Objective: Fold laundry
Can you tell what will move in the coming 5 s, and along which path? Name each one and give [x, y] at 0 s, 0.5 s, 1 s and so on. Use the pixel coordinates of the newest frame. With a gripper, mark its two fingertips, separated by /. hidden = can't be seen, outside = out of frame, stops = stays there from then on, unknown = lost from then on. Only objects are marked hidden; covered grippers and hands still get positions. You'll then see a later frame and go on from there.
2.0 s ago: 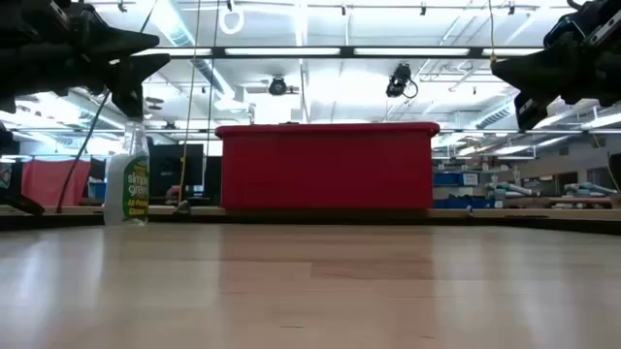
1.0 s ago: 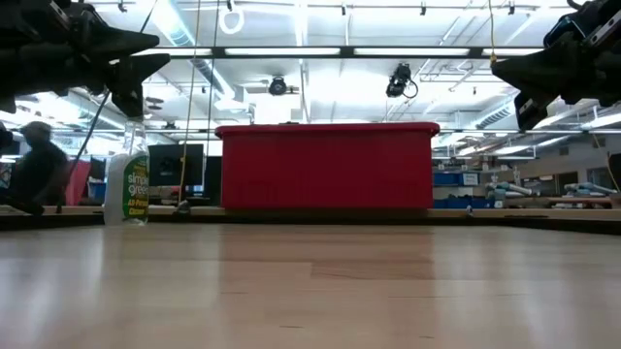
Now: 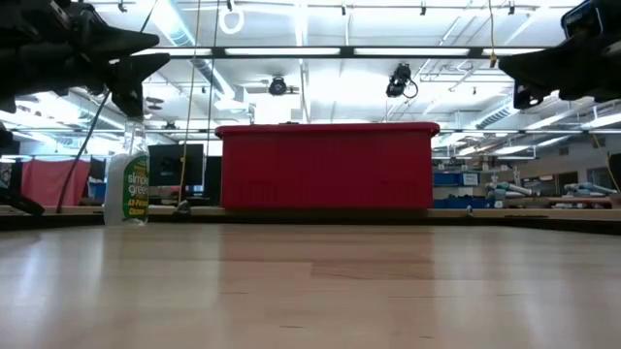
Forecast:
dark gray cargo shorts: hidden hidden hidden hidden hidden hidden hidden hidden hidden [304, 167] [292, 101]
robot's left gripper: [169, 55]/[158, 39] [169, 48]/[158, 31] [201, 96]/[202, 86] [249, 95]/[262, 89] [280, 117]/[291, 119] [285, 143]/[293, 146] [274, 142]/[280, 140] [269, 91]/[280, 88] [269, 136]/[281, 136] [277, 127]/[278, 127] outside
robot's right gripper: [502, 64]/[500, 65] [512, 4]/[510, 6] [487, 45]/[487, 47] [466, 116]/[467, 118] [451, 125]/[453, 128] [417, 91]/[424, 97] [395, 104]/[402, 109] [395, 102]/[403, 105] [396, 117]/[404, 120] [397, 120]/[403, 123] [393, 109]/[394, 109]

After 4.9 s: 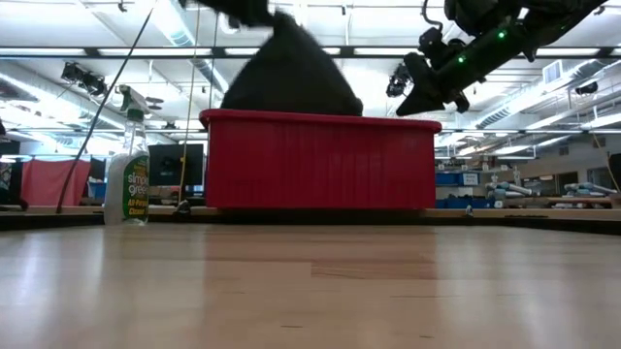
dark gray cargo shorts: [293, 110] [288, 66] [202, 184] [186, 172] [192, 171] [229, 185] [283, 180] [380, 182] [396, 190] [389, 191] [390, 191]
robot's left gripper: [284, 19]/[284, 19] outside [216, 109]/[215, 107] [143, 174]/[138, 162] [166, 153]/[162, 125] [161, 167]/[165, 148] [236, 49]/[237, 44] [204, 122]/[204, 118] [286, 47]/[291, 21] [266, 120]/[278, 103] [269, 130]/[281, 120]
robot's right gripper: [395, 113]/[396, 113] [390, 86]/[391, 87] [396, 133]/[398, 136] [374, 209]/[375, 212] [346, 224]/[345, 234] [344, 220]/[344, 221] [365, 69]/[366, 69] [562, 119]/[541, 133] [461, 96]/[459, 109] [423, 124]/[432, 128] [401, 188]/[410, 192]

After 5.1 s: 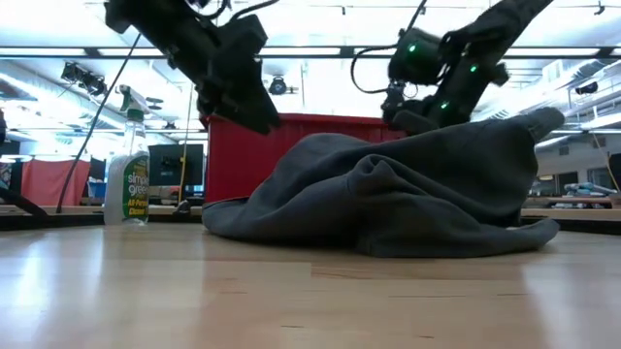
dark gray cargo shorts: [390, 191] [370, 193] [359, 192] [359, 192] [359, 192] [359, 192] [359, 192] [357, 193] [343, 193] [309, 180] [295, 175]
robot's left gripper: [269, 132]/[281, 124] [272, 148]/[278, 144] [293, 128]/[291, 122] [282, 140]/[279, 133] [266, 159]/[265, 150] [234, 189]/[239, 177] [257, 153]/[261, 137] [264, 149]/[270, 127] [263, 151]/[270, 131] [280, 112]/[283, 90] [274, 128]/[276, 118]
robot's right gripper: [391, 195]/[398, 200] [349, 183]/[349, 183] [334, 122]/[334, 122] [343, 131]/[349, 135] [342, 132]/[357, 140] [343, 130]/[357, 138] [359, 148]/[369, 159] [351, 213]/[359, 226] [331, 176]/[332, 177] [331, 80]/[331, 80] [339, 89]/[343, 91]

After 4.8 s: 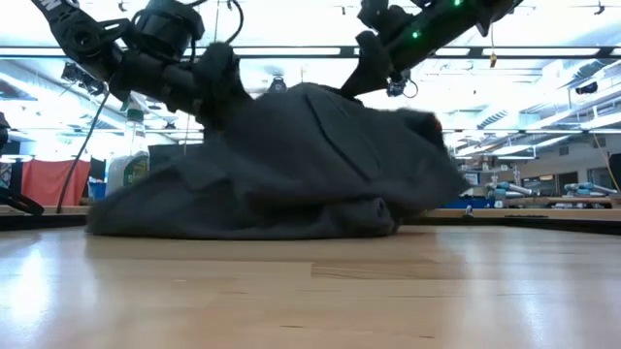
dark gray cargo shorts: [289, 173] [303, 178] [317, 184] [326, 190] [328, 197] [333, 197] [328, 206] [322, 215] stops
robot's left gripper: [272, 133]/[275, 119] [287, 105]/[289, 94] [267, 142]/[271, 133] [231, 108]/[226, 94] [171, 222]/[170, 218] [172, 97]/[150, 59] [236, 157]/[229, 144] [257, 184]/[261, 178] [282, 216]/[282, 211] [282, 230]/[282, 229] [271, 206]/[271, 203]
robot's right gripper: [338, 95]/[340, 96] [359, 118]/[367, 120] [417, 160]/[417, 161] [530, 104]/[523, 109] [475, 234]/[473, 233] [571, 96]/[569, 97] [518, 80]/[512, 87] [452, 101]/[459, 114] [434, 155]/[449, 163] [387, 208]/[398, 210] [354, 229]/[355, 229]

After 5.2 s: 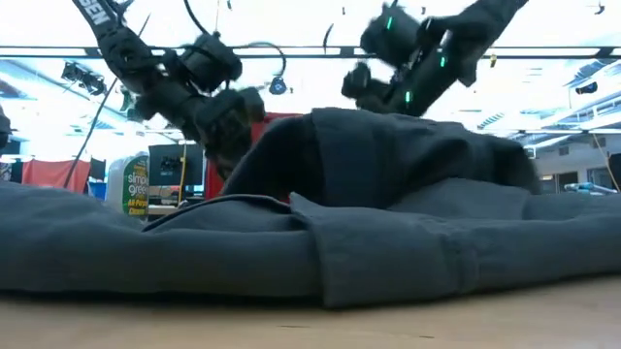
dark gray cargo shorts: [316, 218] [289, 215] [287, 216] [284, 217] [281, 218] [274, 221] [267, 224] [266, 222] [276, 220] [272, 218] [285, 191]
robot's left gripper: [276, 177]/[276, 173] [301, 116]/[301, 99] [311, 97]/[311, 76] [304, 83]/[304, 82] [254, 146]/[254, 146] [227, 126]/[225, 121] [222, 182]/[197, 192] [187, 169]/[163, 170] [235, 169]/[213, 169] [234, 202]/[233, 203] [191, 48]/[191, 48]
robot's right gripper: [335, 170]/[336, 170] [322, 105]/[322, 105] [327, 86]/[327, 86] [374, 79]/[381, 74] [481, 192]/[468, 180] [479, 197]/[465, 184] [441, 204]/[440, 191] [431, 175]/[431, 174] [420, 172]/[421, 172] [427, 170]/[427, 170] [436, 54]/[436, 54]

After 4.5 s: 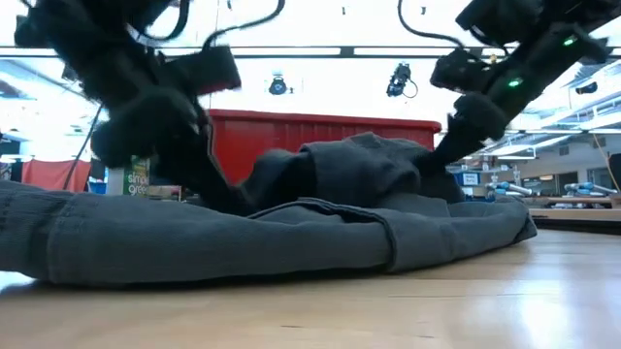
dark gray cargo shorts: [272, 218] [285, 191] [298, 164] [297, 167] [271, 220] [238, 247] [257, 250] [282, 254] stops
robot's left gripper: [234, 202]/[233, 203] [191, 48]/[191, 48] outside [202, 10]/[202, 10] [204, 110]/[206, 114] [196, 114]/[201, 121] [226, 195]/[231, 198] [180, 218]/[179, 225] [177, 122]/[166, 119] outside outside
robot's right gripper: [427, 170]/[427, 170] [436, 54]/[436, 54] outside [451, 41]/[451, 42] [422, 119]/[428, 119] [443, 183]/[449, 185] [518, 245]/[520, 248] [537, 143]/[529, 148] [592, 127]/[540, 142] outside/[552, 180] outside/[546, 203]

